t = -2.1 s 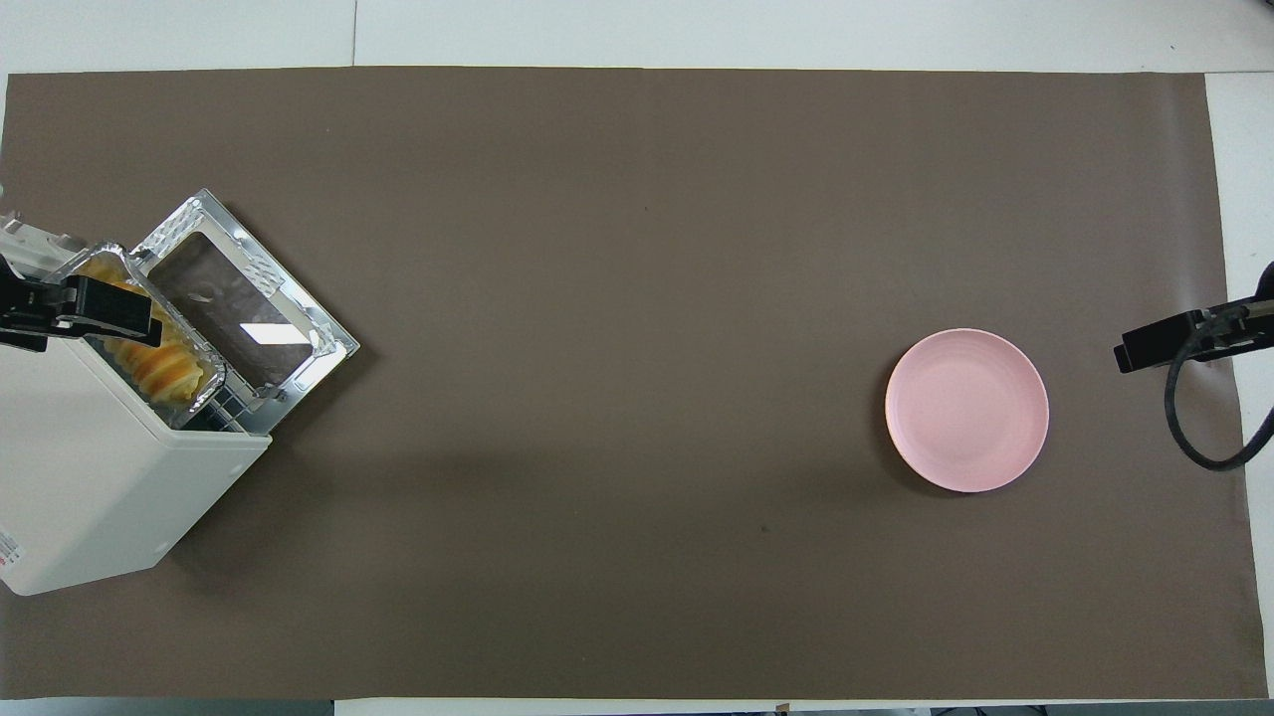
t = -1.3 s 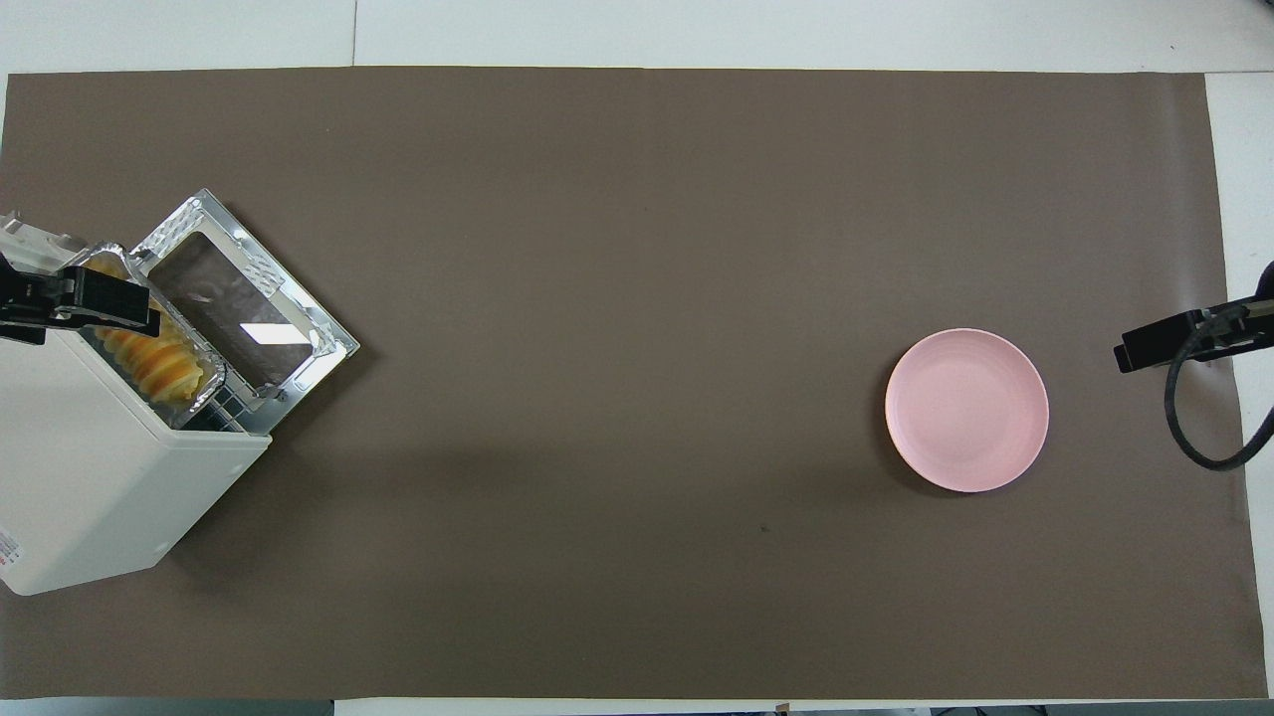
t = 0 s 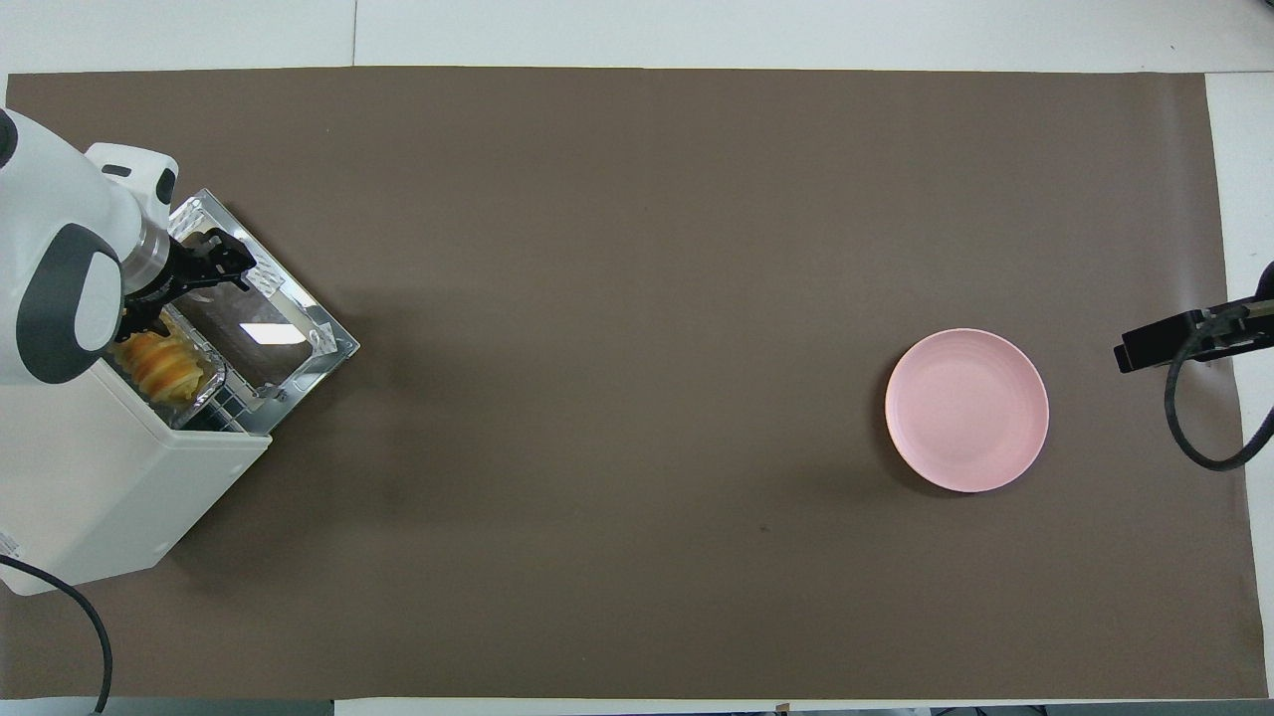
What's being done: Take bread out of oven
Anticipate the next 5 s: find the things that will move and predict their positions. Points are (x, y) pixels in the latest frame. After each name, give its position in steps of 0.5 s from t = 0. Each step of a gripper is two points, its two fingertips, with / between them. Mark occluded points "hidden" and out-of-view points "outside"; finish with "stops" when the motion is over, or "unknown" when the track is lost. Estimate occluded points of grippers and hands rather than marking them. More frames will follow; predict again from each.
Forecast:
aluminium foil tray: (137, 334) (139, 334) (161, 326) (334, 259) (479, 273) (587, 332) stops
golden bread roll: (143, 342) (145, 341) (167, 330) (345, 263) hidden (601, 334) stops
robot's left gripper: (236, 284)/(162, 326) (241, 304)/(184, 339) (219, 322)/(218, 322) (385, 251)/(384, 251) (619, 345)/(618, 345) (639, 357)/(620, 357) (565, 283)/(484, 300) (254, 283)/(154, 310) (157, 331)/(54, 354) (170, 333)/(67, 353) (174, 339)/(69, 357)
robot's right gripper: (1233, 338)/(1127, 358) (1233, 338)/(1127, 358) (1233, 338)/(1127, 358) (1233, 338)/(1127, 358) (1236, 339)/(1129, 357) (1238, 339)/(1131, 357) (1205, 335)/(1098, 353) (943, 319)/(847, 321) (753, 341)/(675, 327) (700, 320)/(630, 300) (697, 328)/(628, 313)

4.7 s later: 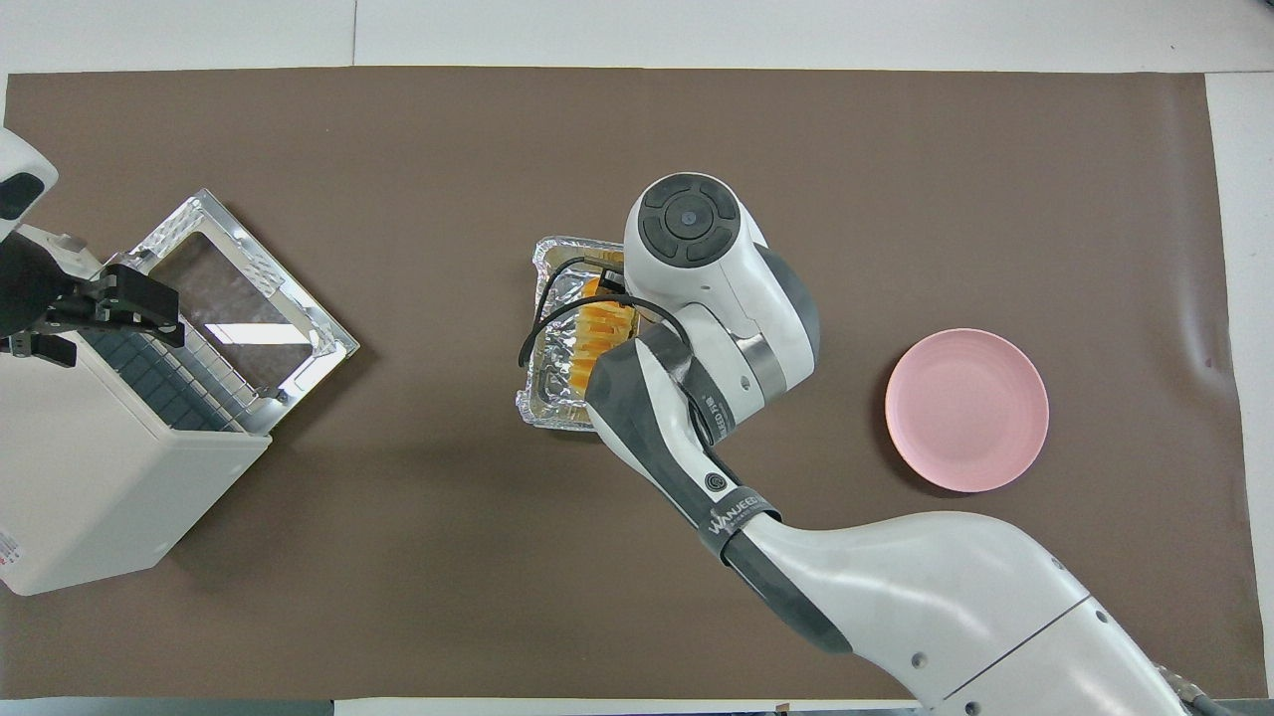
aluminium foil tray: (585, 334) (585, 334) (589, 335) (641, 303) (776, 232) (908, 229) (930, 230) stops
golden bread roll: (601, 336) (601, 336) (604, 337) (653, 308) (786, 238) (911, 231) (931, 232) stops
robot's right gripper: (697, 322)/(628, 302) (695, 332)/(627, 322) (667, 329)/(642, 326) (675, 297)/(674, 297) (845, 207)/(844, 207) (958, 206)/(957, 206) (971, 203)/(970, 203) (1001, 198)/(962, 203) (999, 186)/(928, 202) (970, 199)/(902, 217) (973, 198)/(904, 217)

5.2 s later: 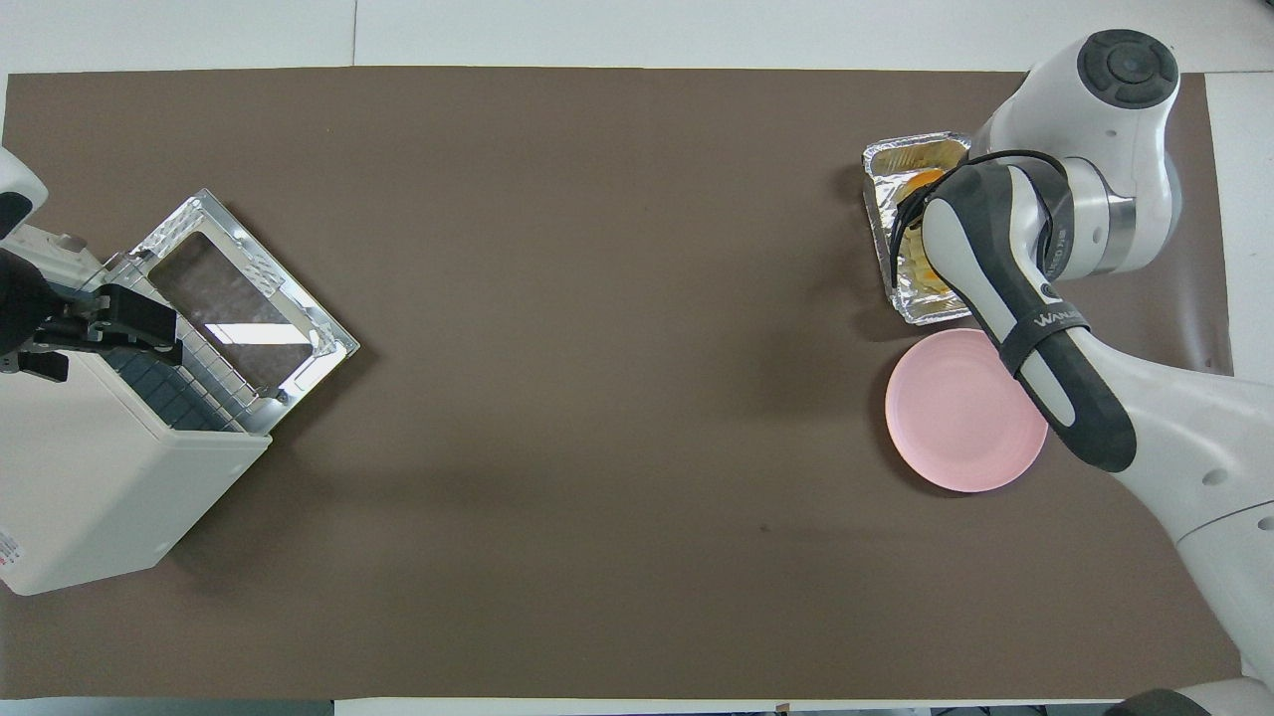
golden bread roll: (938, 229) (938, 229) (937, 229) (942, 232) (978, 252) (1006, 352) (985, 410) (963, 419) (952, 420) stops
robot's right gripper: (984, 199)/(915, 219) (972, 200)/(902, 220) (951, 211)/(891, 228) (940, 216)/(923, 220) (983, 227)/(977, 229) (1018, 335)/(1011, 337) (982, 400)/(976, 401) (971, 406)/(961, 407) (1037, 383)/(967, 395) (1151, 340)/(1056, 364) outside/(1177, 364)

